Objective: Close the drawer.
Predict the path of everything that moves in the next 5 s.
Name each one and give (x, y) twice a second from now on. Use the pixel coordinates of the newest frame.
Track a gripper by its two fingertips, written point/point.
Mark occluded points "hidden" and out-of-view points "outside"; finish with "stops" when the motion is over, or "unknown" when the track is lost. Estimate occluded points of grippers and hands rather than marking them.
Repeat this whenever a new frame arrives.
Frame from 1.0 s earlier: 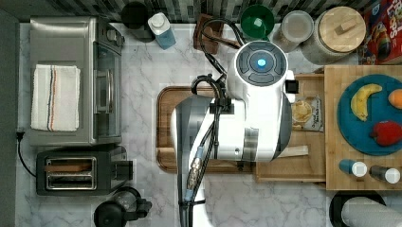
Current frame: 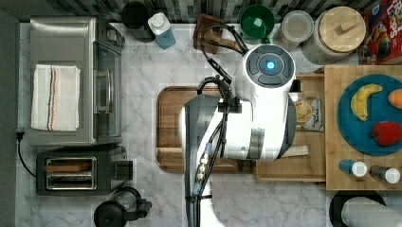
wooden drawer with black handle: (290, 127) (290, 127) (290, 127) (290, 127) (290, 127) (290, 127) (290, 127) (291, 127) (300, 127) (310, 127) (332, 127)
small bag of chips: (295, 114) (295, 114) (295, 114) (295, 114) (295, 114) (295, 114) (295, 114) (297, 114) (304, 114) (314, 114) (335, 113)
pale wooden block: (290, 152) (290, 152) (290, 152) (290, 152) (290, 152) (290, 152) (290, 152) (292, 152) (300, 152) (310, 152) (331, 152)
gripper: (250, 111)/(232, 97) (244, 117)/(215, 107) (215, 128)/(197, 125) (209, 124)/(203, 124) (213, 121)/(208, 121) (213, 121)/(208, 121) (220, 136)/(216, 136) (234, 130)/(230, 131) (247, 128)/(242, 129) (258, 129)/(253, 130) (278, 126)/(274, 127)

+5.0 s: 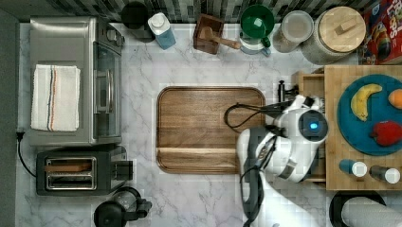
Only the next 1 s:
wooden drawer with black handle: (332, 127) (351, 127) (357, 127)
gripper: (278, 126)/(274, 127) (303, 129)/(299, 130) (303, 128)/(298, 129)

